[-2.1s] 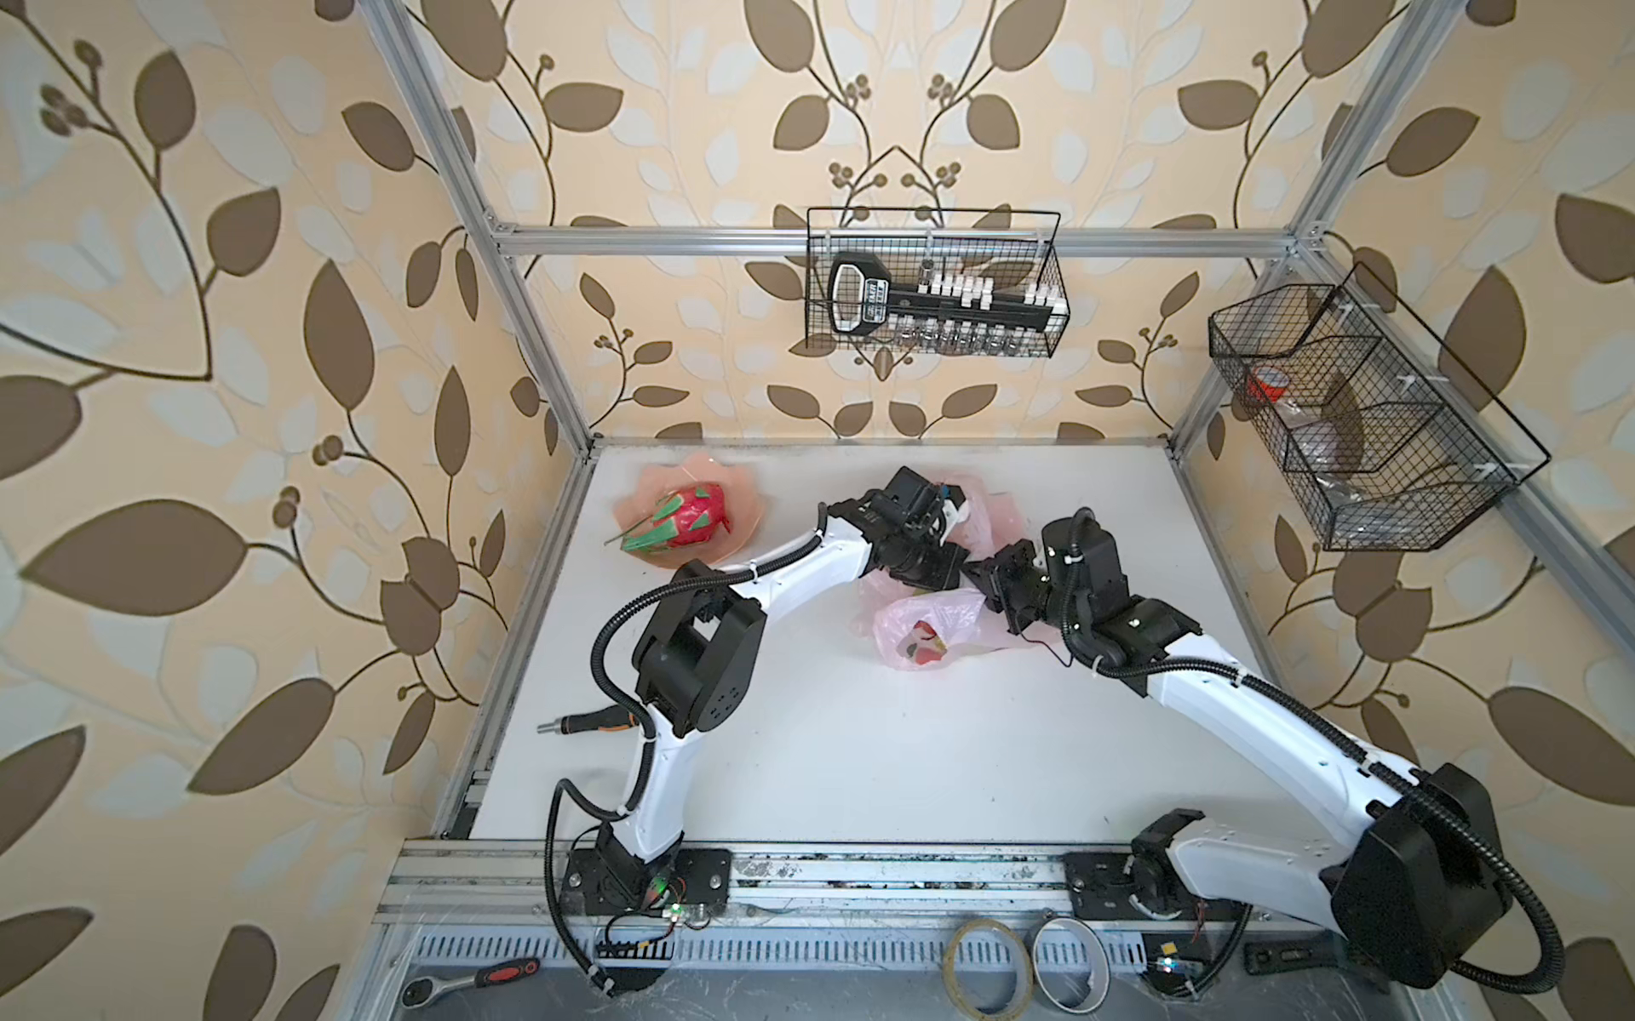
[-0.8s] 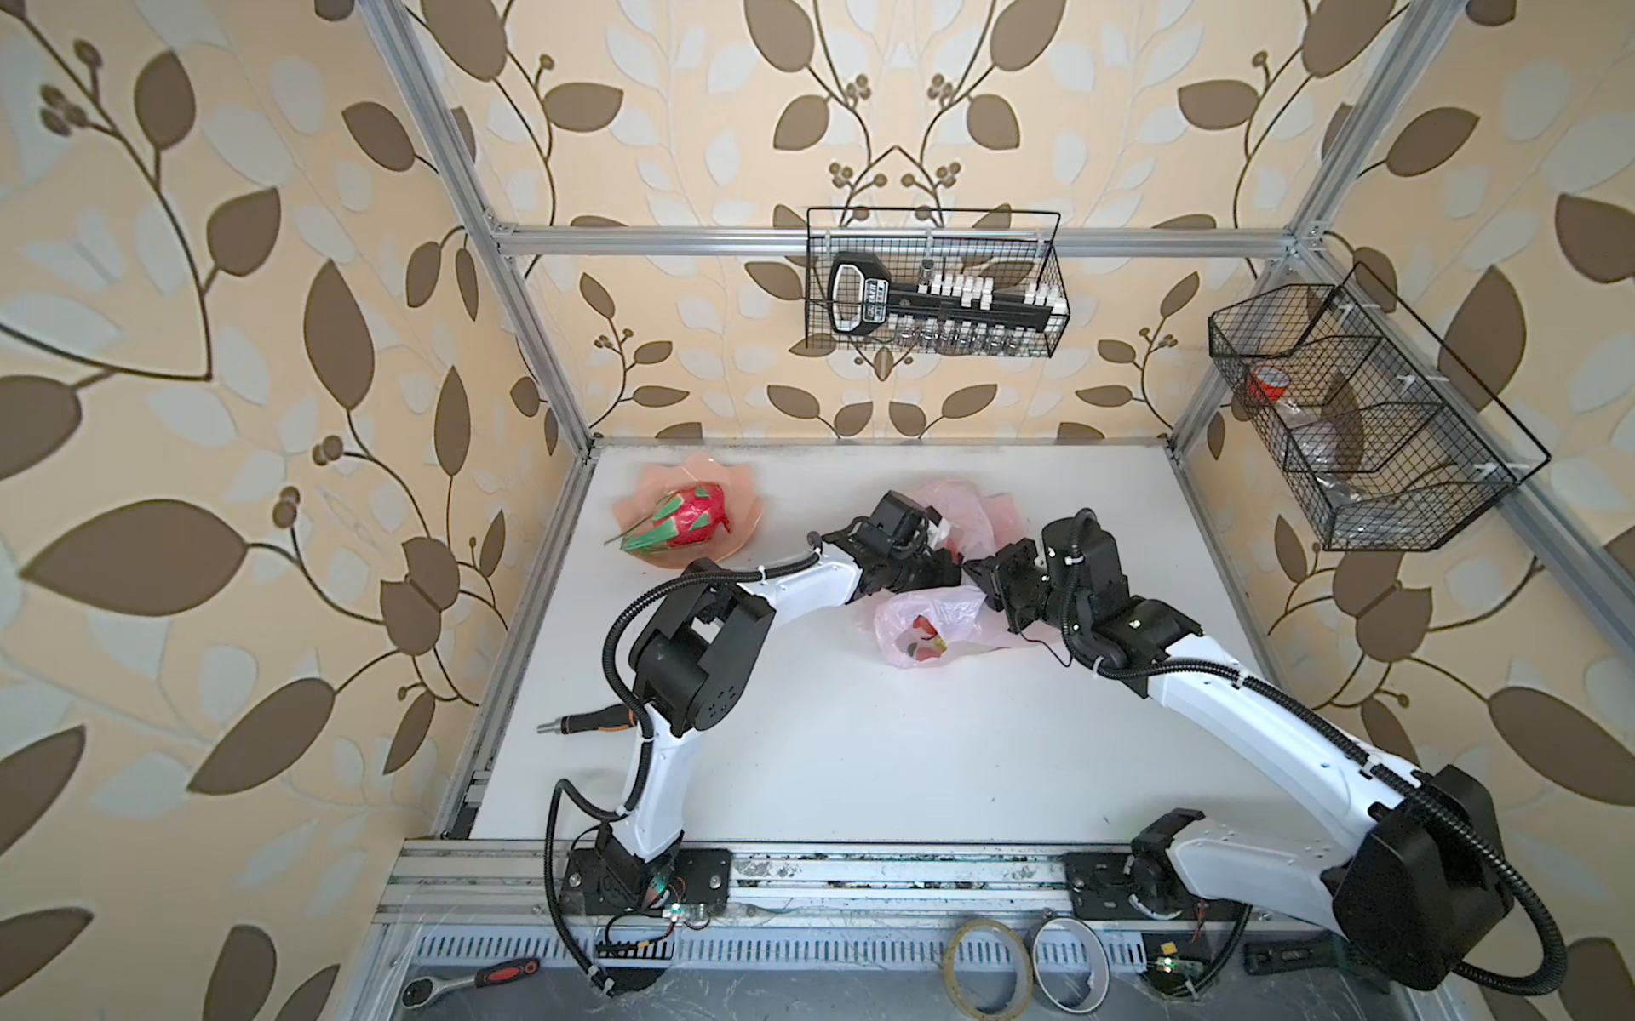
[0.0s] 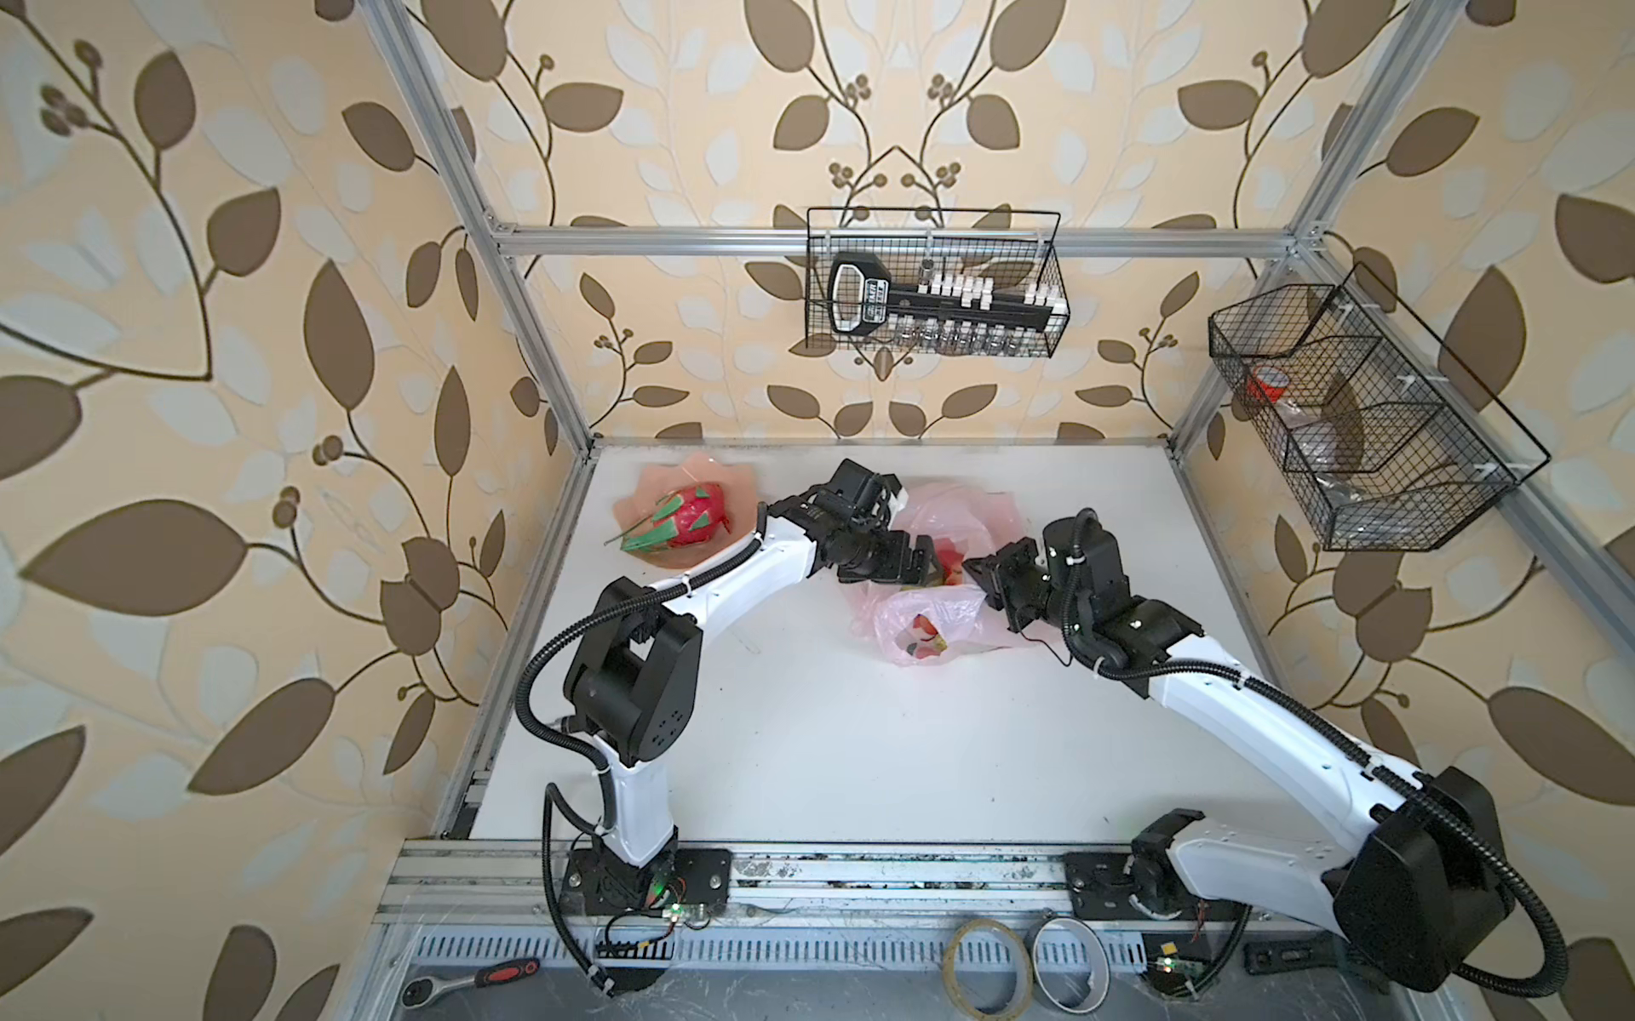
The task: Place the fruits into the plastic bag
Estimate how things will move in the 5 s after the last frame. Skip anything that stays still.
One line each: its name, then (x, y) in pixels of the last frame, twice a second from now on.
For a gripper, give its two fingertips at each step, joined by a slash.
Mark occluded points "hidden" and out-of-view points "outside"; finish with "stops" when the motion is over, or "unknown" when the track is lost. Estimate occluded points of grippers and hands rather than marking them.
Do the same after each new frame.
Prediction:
robot's left gripper: (885, 571)/(940, 572) (825, 576)/(883, 586) (714, 540)/(774, 535) (674, 501)/(735, 505) (676, 492)/(728, 516) (665, 487)/(713, 516) (661, 487)/(707, 516) (661, 495)/(706, 522) (664, 497)/(709, 521) (667, 515)/(712, 537) (667, 526)/(713, 540)

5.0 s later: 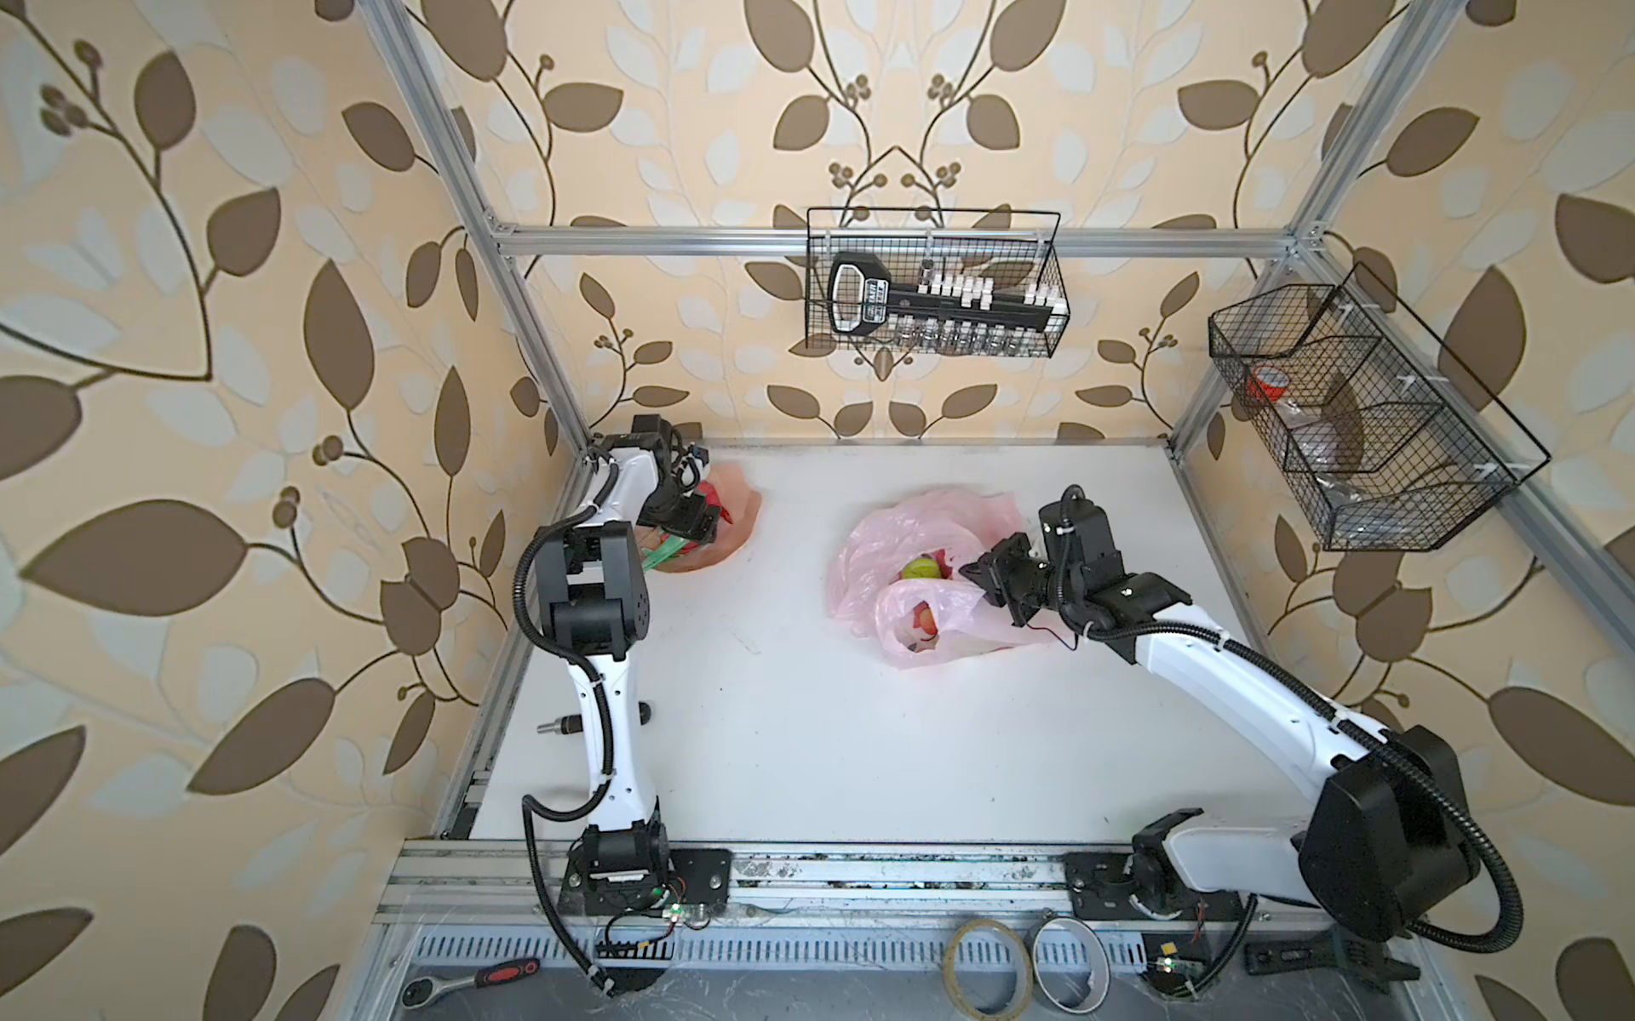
pink plastic bag: (927, 577) (929, 575) (930, 574) (930, 574) (931, 572) (936, 573) (941, 574) (951, 575) stops
red dragon fruit: (690, 518) (696, 525) (701, 513) (721, 506) (776, 552) (824, 593) (871, 635) (895, 640) (896, 616) hidden hidden
robot's left gripper: (667, 526)/(713, 540) (671, 541)/(716, 550) (680, 529)/(724, 533) (694, 508)/(736, 513) (779, 576)/(818, 605) (815, 627)/(851, 663) (854, 637)/(882, 678) (887, 636)/(908, 676) (891, 616)/(915, 647) (893, 586)/(927, 608) (934, 561)/(973, 562)

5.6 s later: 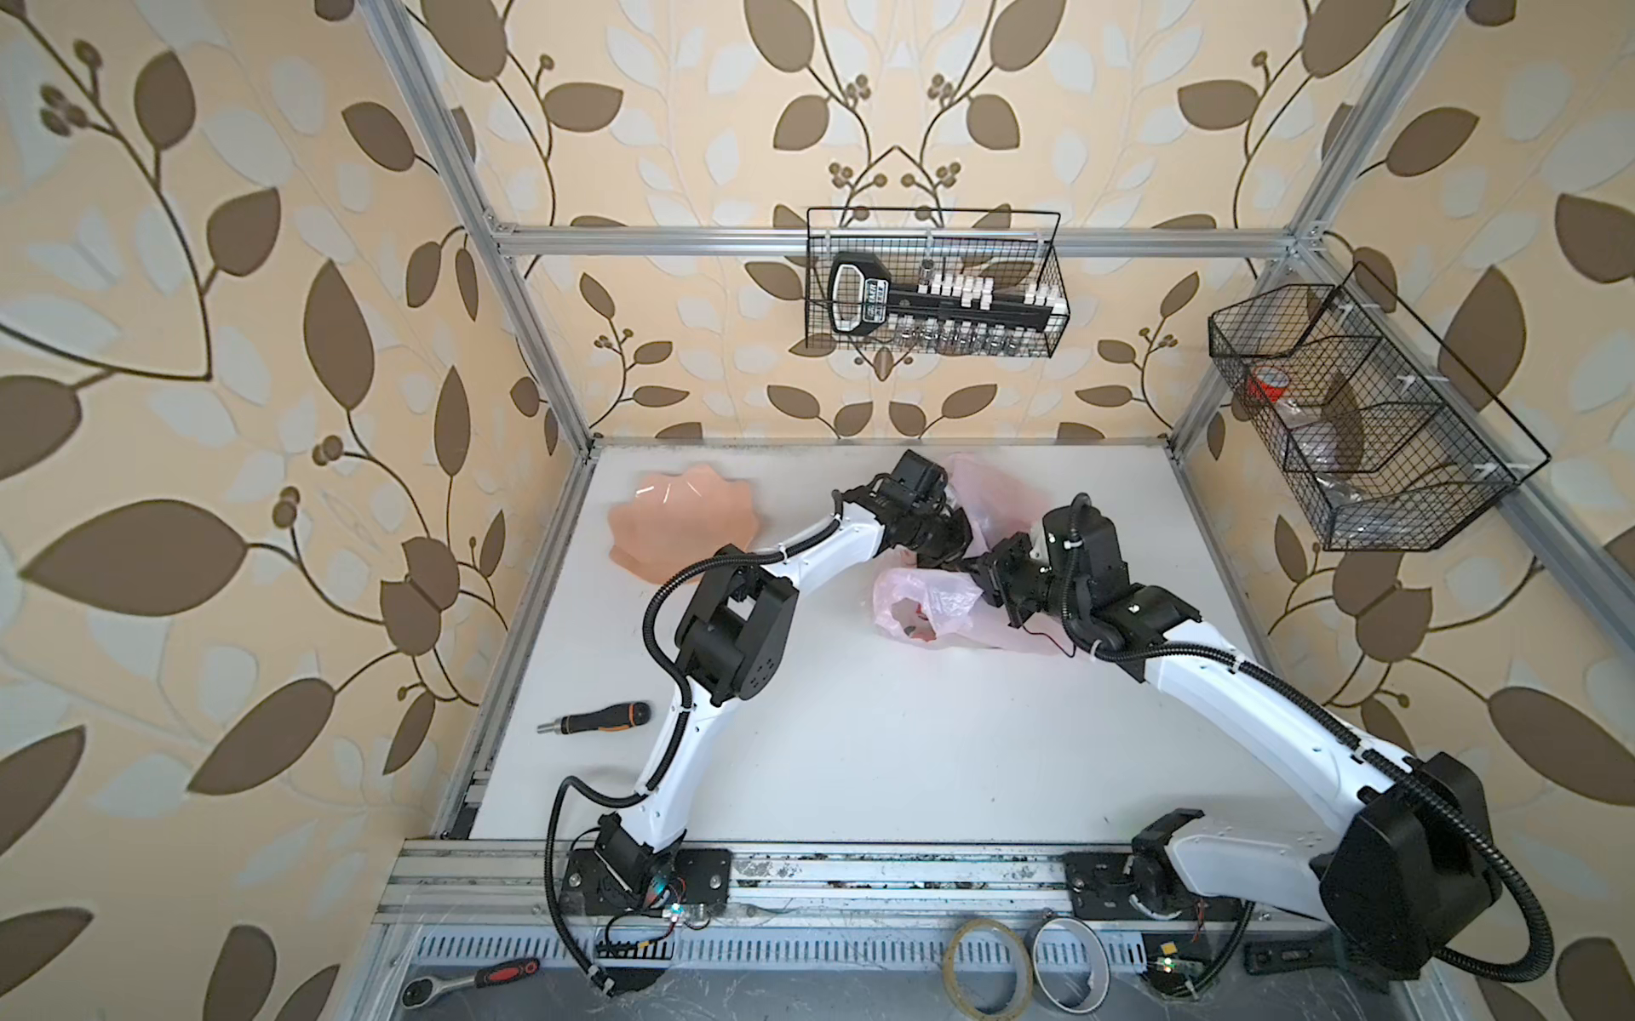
robot's left gripper: (973, 569)/(1011, 549) (970, 577)/(1015, 552) (949, 575)/(999, 558) (914, 570)/(967, 578) (855, 581)/(902, 618) (874, 545)/(908, 594) (885, 546)/(916, 585) (907, 545)/(914, 552) (902, 568)/(903, 570) (876, 570)/(877, 571) (867, 577)/(869, 578)
robot's right gripper: (959, 565)/(959, 566) (961, 566)/(962, 568) (970, 564)/(970, 566) (982, 567)/(982, 568) (985, 571)/(985, 572) (989, 577)/(989, 578) (990, 583)/(991, 585) (994, 585)/(994, 587) (997, 584)/(998, 587) (1018, 528)/(1040, 555) (920, 633)/(951, 650)

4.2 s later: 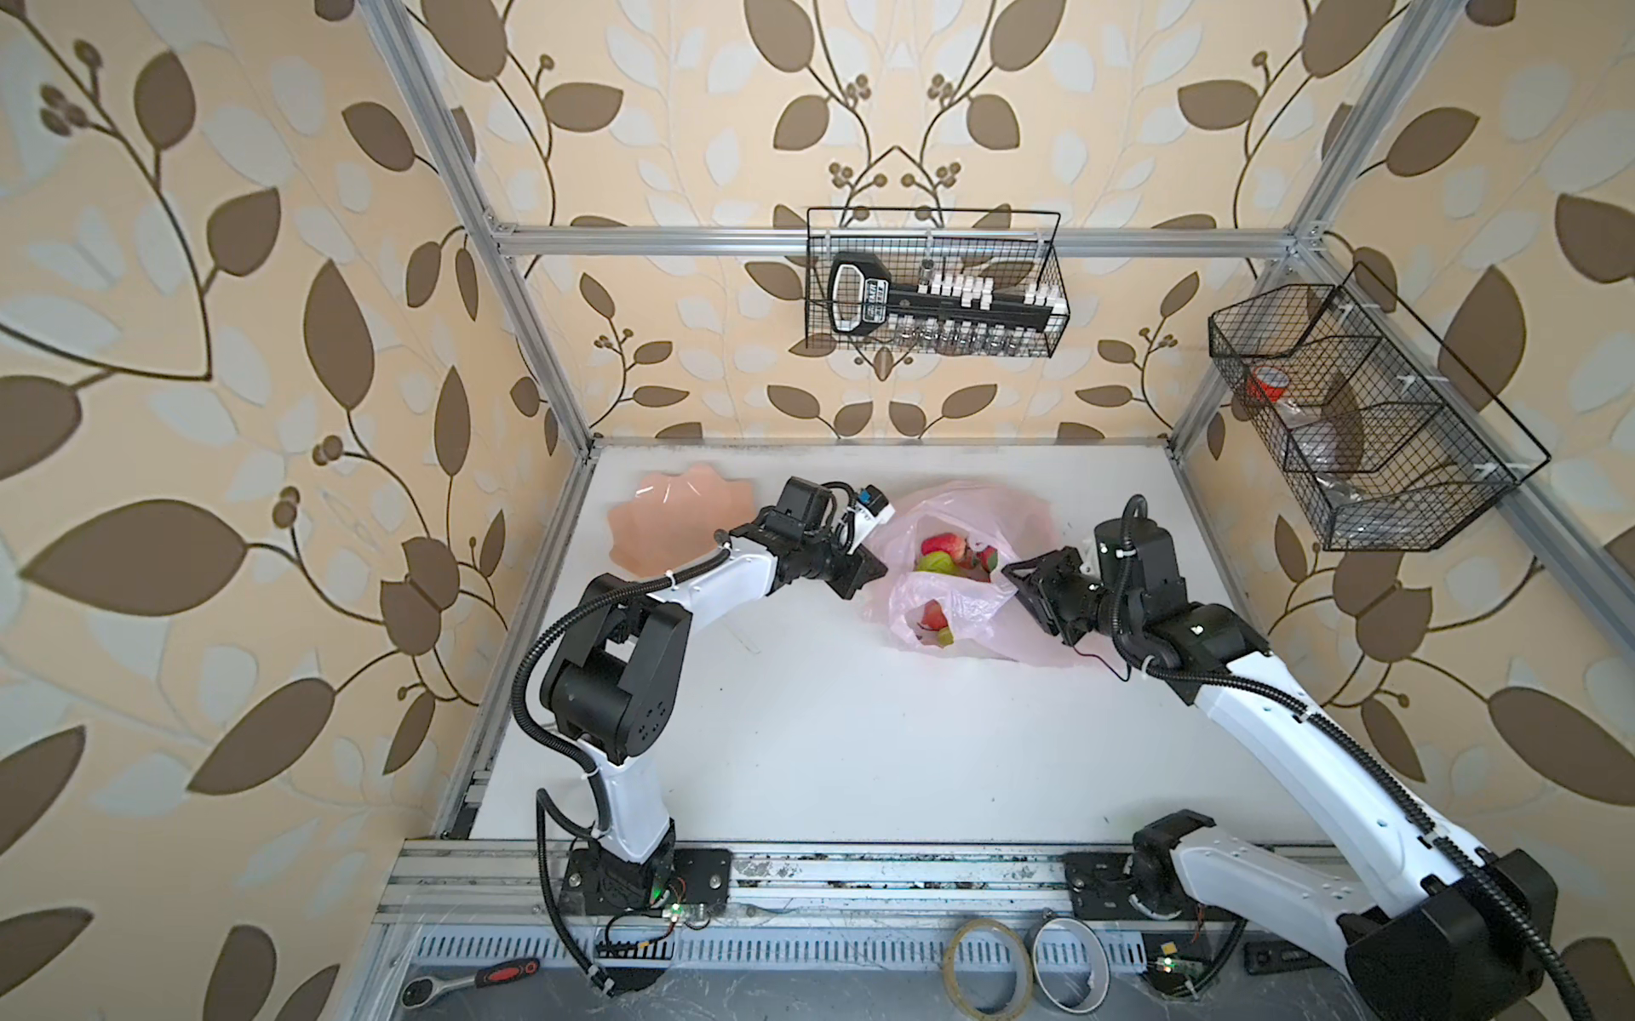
pink plastic bag: (966, 574) (968, 576) (971, 578) (974, 580) (979, 582) (983, 584) (989, 590) (996, 595) (993, 587) (975, 569) (926, 547)
red dragon fruit: (950, 556) (948, 562) (945, 567) (943, 572) (950, 573) (962, 580) (975, 586) (978, 590) (980, 583) (958, 578) (895, 589)
green pear: (935, 569) (935, 572) (935, 575) (936, 577) (941, 580) (950, 591) (962, 606) (966, 610) (974, 615) (959, 614) (923, 616)
small red fruit: (935, 618) (936, 618) (937, 618) (938, 617) (941, 617) (967, 638) hidden hidden hidden (991, 653) hidden
yellow lemon: hidden hidden hidden hidden hidden hidden hidden hidden hidden (1040, 651) (920, 610)
robot's left gripper: (884, 570)/(885, 571) (870, 572)/(872, 573) (868, 576)/(869, 577) (868, 576)/(869, 577) (869, 572)/(871, 573) (867, 582)/(867, 583) (868, 585)/(869, 586) (874, 589)/(875, 589) (871, 590)/(872, 591) (870, 503)/(871, 503) (809, 412)/(811, 411)
robot's right gripper: (1004, 570)/(1014, 590) (981, 538)/(1006, 560) (911, 674)/(944, 692) (892, 694)/(928, 723) (904, 655)/(933, 691) (958, 623)/(979, 661) (1013, 620)/(1032, 655) (999, 642)/(1030, 675) (1013, 667)/(1015, 669) (1048, 550)/(1049, 552) (1054, 476)/(1055, 478)

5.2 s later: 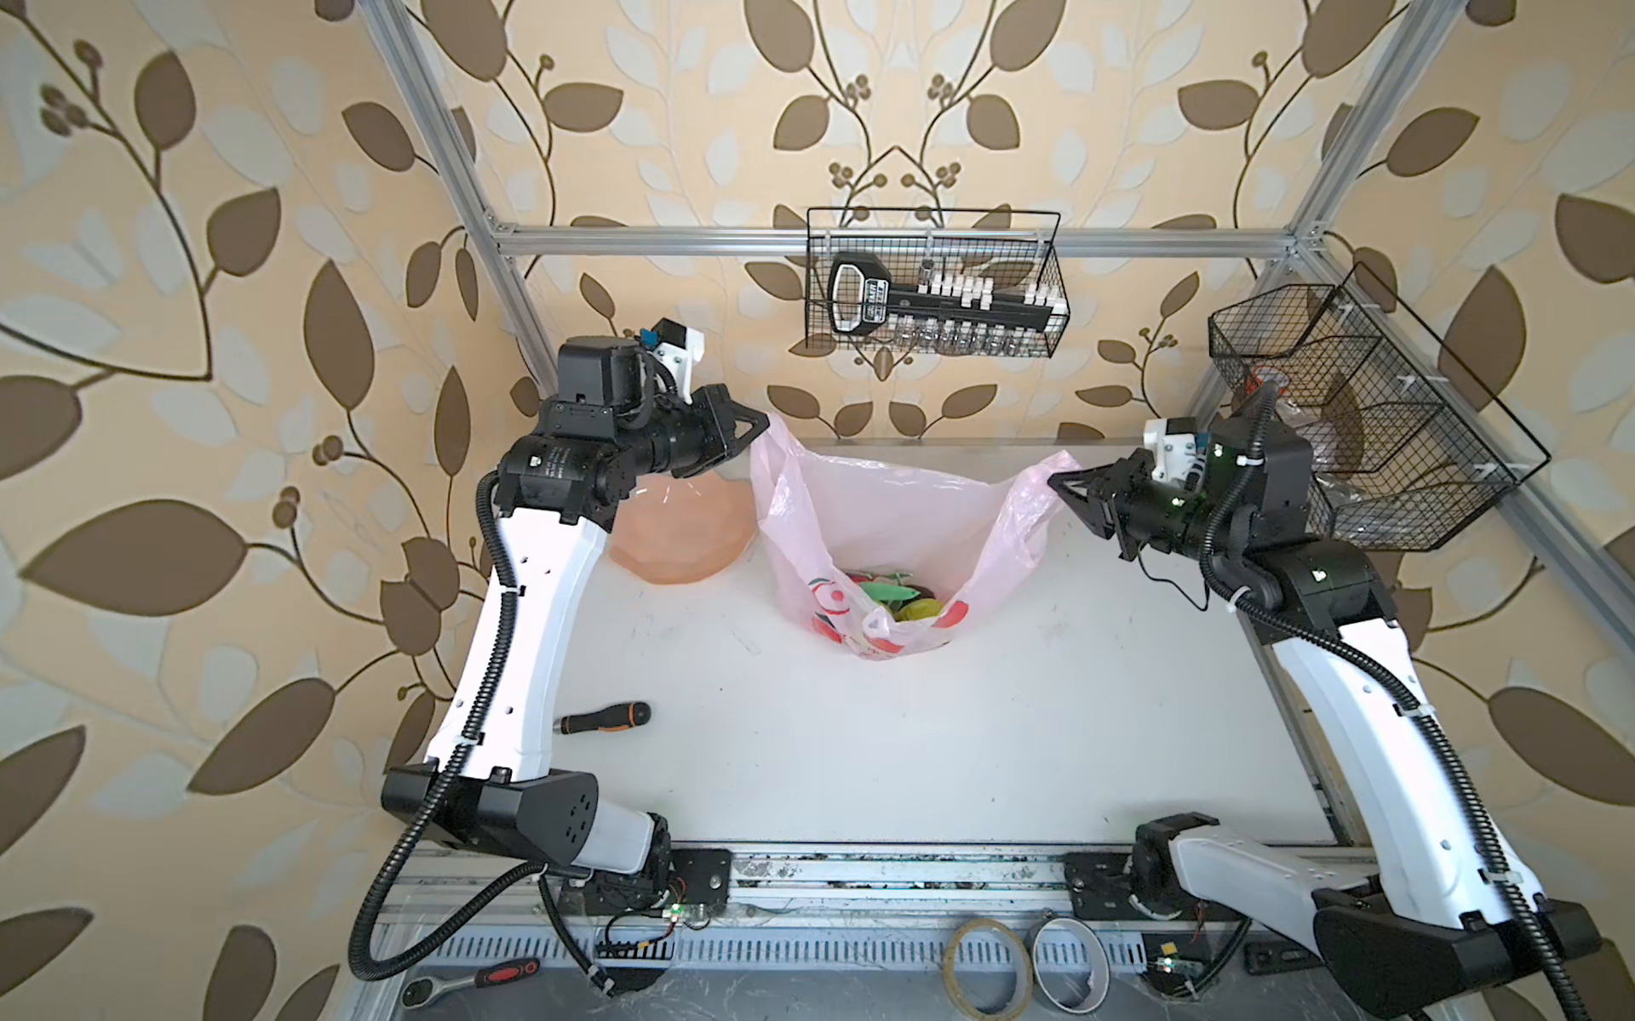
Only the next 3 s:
pink plastic bag: (902, 544) (902, 578) (915, 595) (928, 607) stops
green pear: (915, 620) (917, 644) (926, 652) stops
robot's left gripper: (768, 422)/(769, 421) (783, 467)/(784, 466) (752, 476)/(794, 461) (696, 498)/(751, 472) (681, 512)/(741, 489) (612, 585)/(675, 568) (655, 613)/(712, 606)
robot's right gripper: (1051, 479)/(1052, 480) (1031, 511)/(1032, 513) (1044, 499)/(1058, 531) (1108, 497)/(1144, 536) (1131, 509)/(1192, 547) (1125, 571)/(1192, 596) (1110, 614)/(1175, 634)

